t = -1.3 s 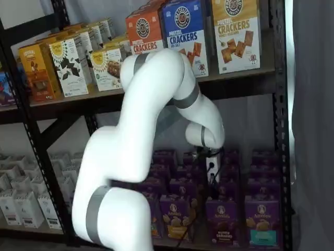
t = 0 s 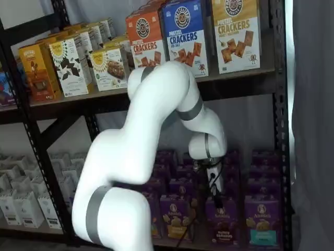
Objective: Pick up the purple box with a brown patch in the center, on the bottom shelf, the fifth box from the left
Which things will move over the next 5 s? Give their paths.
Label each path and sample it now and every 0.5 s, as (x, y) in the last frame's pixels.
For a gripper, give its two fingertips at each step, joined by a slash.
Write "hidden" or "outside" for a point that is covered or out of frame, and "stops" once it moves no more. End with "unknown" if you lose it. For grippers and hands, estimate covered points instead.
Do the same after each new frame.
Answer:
purple Annie's box with brown patch: (222, 222) (222, 222) (222, 222) (222, 222) (222, 222) (223, 221) (223, 220) (222, 220) (217, 221) (210, 225) (203, 231)
gripper: (218, 205)/(220, 188) (221, 211)/(223, 194) (222, 215)/(223, 199) (221, 214)/(222, 199) (222, 211)/(223, 200) (222, 210)/(223, 202) (223, 209)/(223, 203) (223, 209)/(223, 203) (216, 210)/(217, 204) (209, 213)/(210, 207) (204, 221)/(205, 215)

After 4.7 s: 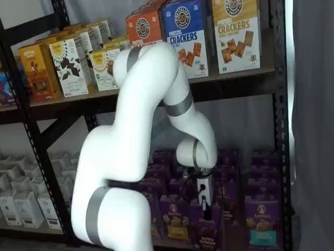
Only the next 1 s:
purple Annie's box with brown patch: (207, 226) (201, 234) (190, 239)
gripper: (207, 216)/(208, 210) (202, 224)/(203, 218) (191, 228)/(193, 221)

